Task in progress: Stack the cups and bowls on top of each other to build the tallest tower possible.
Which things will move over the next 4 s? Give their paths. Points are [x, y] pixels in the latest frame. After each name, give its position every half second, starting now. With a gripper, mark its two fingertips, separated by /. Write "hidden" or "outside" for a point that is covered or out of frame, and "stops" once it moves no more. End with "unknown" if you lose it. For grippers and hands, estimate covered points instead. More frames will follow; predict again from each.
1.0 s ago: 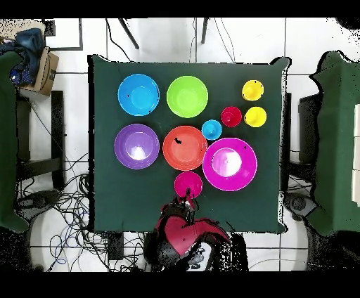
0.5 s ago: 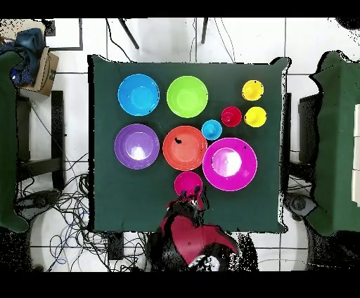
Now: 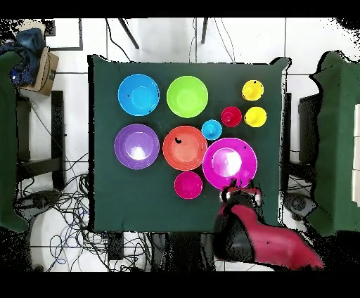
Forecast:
gripper: [239, 178]/[251, 179] [285, 174]/[298, 177] [289, 154]/[302, 156] [275, 150]/[287, 150] [264, 149]/[275, 147] [265, 157]/[275, 153] [272, 159]/[283, 157] [292, 160]/[304, 162] [290, 162]/[301, 164]

